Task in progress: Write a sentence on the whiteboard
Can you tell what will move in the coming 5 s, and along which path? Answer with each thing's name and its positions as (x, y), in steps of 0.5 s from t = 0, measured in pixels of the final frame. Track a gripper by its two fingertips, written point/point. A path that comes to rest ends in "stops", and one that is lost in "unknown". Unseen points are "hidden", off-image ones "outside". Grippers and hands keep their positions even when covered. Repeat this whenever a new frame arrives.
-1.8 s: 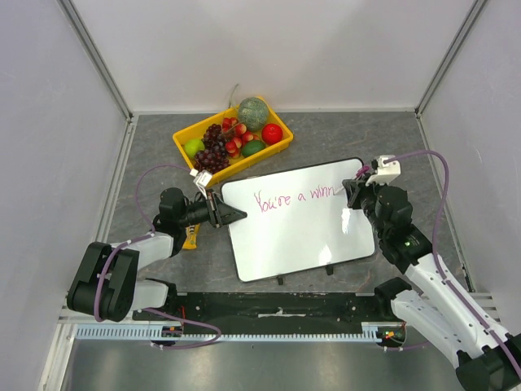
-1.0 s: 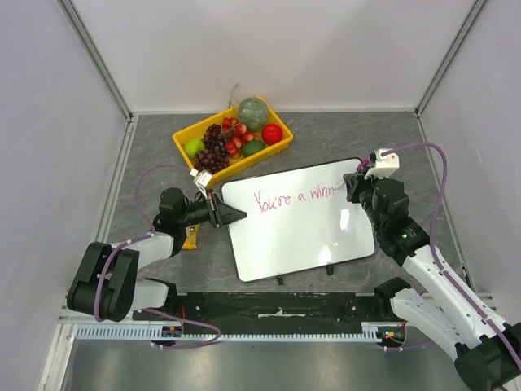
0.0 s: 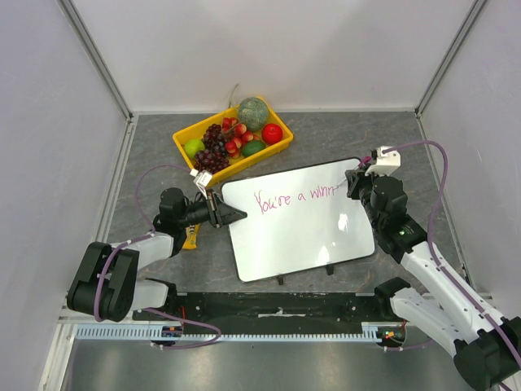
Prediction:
robot's right gripper: (351, 171)/(351, 171) (348, 172)/(348, 172) (349, 179)/(349, 179) (351, 181)/(351, 181) (356, 176)/(356, 176) (357, 172)/(357, 172) (354, 169)/(354, 169) (354, 169)/(354, 169) (355, 173)/(355, 173) (355, 181)/(355, 181) (354, 178)/(354, 178)

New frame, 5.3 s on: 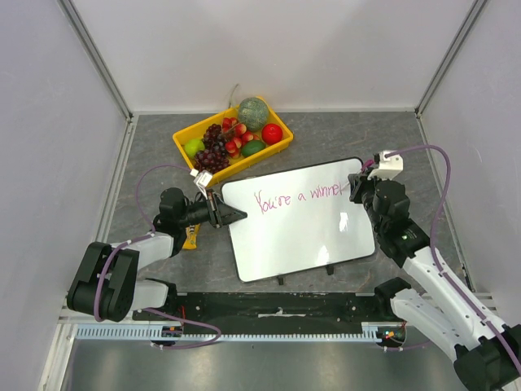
marker with magenta cap: (357, 175) (359, 169) (362, 170) (364, 171) (367, 171) (362, 171) (354, 172) (332, 177) (310, 184) (292, 196) (295, 201)
robot's right gripper: (354, 175)/(354, 175) (355, 170)/(355, 170) (356, 170)/(356, 170) (358, 173)/(358, 173) (363, 170)/(363, 170) (361, 171)/(361, 171) (351, 172)/(351, 172) (332, 175)/(332, 175) (305, 182)/(305, 182) (287, 195)/(287, 195) (290, 202)/(290, 202)

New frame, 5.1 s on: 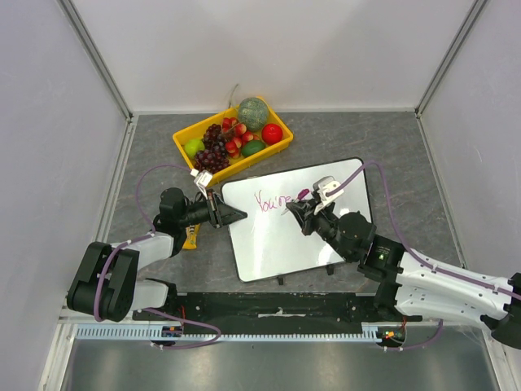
marker with magenta cap: (296, 202) (293, 205) (281, 207) (277, 210) (277, 213) (277, 214) (277, 215) (278, 213) (279, 211) (282, 214) (284, 215)
robot's right gripper: (290, 201)/(290, 201) (288, 205)/(288, 205) (275, 207)/(275, 207) (272, 209)/(272, 209) (273, 212)/(273, 212) (272, 217)/(272, 217) (273, 216)/(273, 216) (274, 213)/(274, 213) (276, 210)/(276, 210) (278, 213)/(278, 213) (281, 216)/(281, 216)

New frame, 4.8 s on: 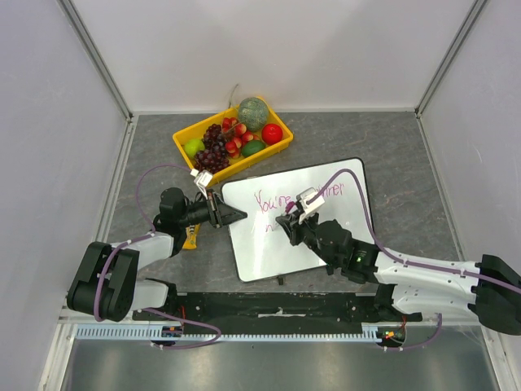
marker with magenta cap: (283, 216) (286, 213) (290, 205) (288, 207) (287, 209) (285, 211) (286, 212) (290, 211) (288, 207) stops
robot's right gripper: (280, 216)/(280, 216) (282, 213)/(282, 213) (285, 205)/(285, 205) (284, 206)/(284, 206) (284, 210)/(284, 210) (281, 211)/(281, 211) (282, 213)/(282, 213) (287, 211)/(287, 211) (285, 207)/(285, 207) stops

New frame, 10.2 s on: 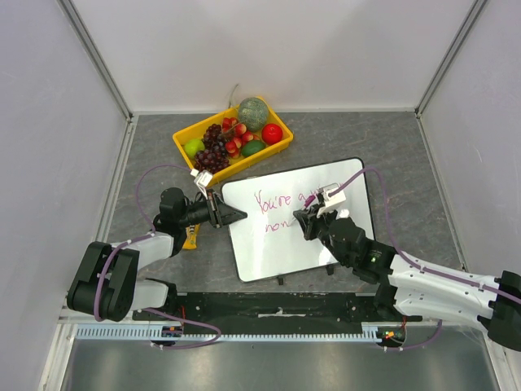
marker with magenta cap: (301, 210) (302, 207) (301, 205) (307, 202) (307, 207) (305, 209) (306, 209) (308, 208) (317, 202) stops
robot's right gripper: (298, 210)/(298, 210) (299, 206)/(299, 206) (297, 204)/(297, 204) (302, 201)/(302, 201) (303, 207)/(303, 207) (301, 208)/(301, 208) (302, 208)/(302, 208) (304, 208)/(304, 208) (312, 199)/(312, 199) stops

